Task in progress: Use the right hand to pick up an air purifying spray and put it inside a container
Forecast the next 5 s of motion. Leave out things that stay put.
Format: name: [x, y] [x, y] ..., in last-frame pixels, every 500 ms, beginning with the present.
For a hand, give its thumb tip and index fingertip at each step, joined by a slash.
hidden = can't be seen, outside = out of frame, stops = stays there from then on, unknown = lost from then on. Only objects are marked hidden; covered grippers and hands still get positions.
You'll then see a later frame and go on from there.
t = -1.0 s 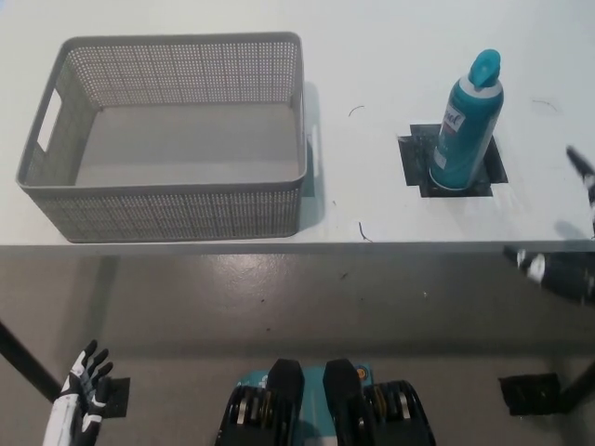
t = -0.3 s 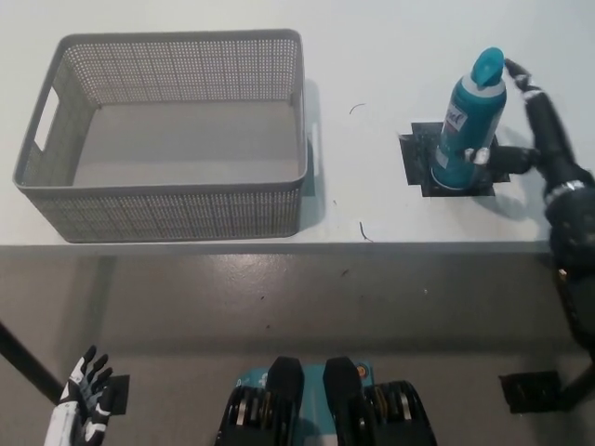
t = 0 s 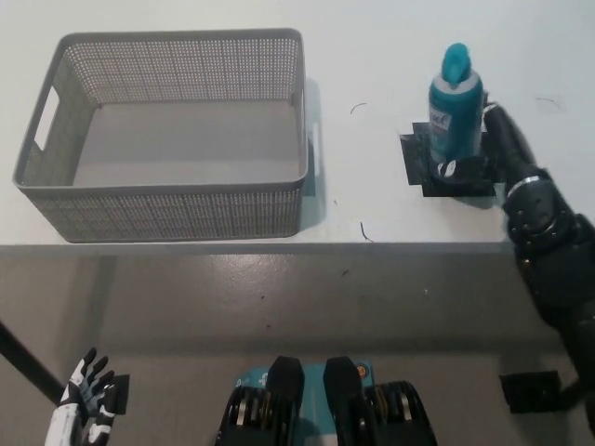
teal air purifying spray can: [456, 115] [456, 109] [452, 104] [393, 13] [201, 32] [164, 85] [179, 103] [241, 137] [256, 132] [242, 135] [233, 138]
left robot hand: [113, 386]/[113, 374] [120, 388]/[114, 377] [111, 407]/[114, 387] [115, 409]/[113, 389] [126, 407]/[128, 392] [129, 407]/[129, 391] [126, 408]/[129, 389] [122, 412]/[131, 394] [129, 415]/[134, 398] [131, 406]/[114, 398] [102, 408]/[111, 392]
right robot hand: [434, 168]/[480, 97] [433, 154]/[479, 113] [422, 150]/[472, 113] [360, 56]/[420, 14] [184, 57]/[238, 27] [154, 138]/[188, 65] [170, 146]/[185, 60] [194, 39]/[240, 0] [299, 0]/[395, 0] [460, 320]/[518, 239] [512, 389]/[567, 423]

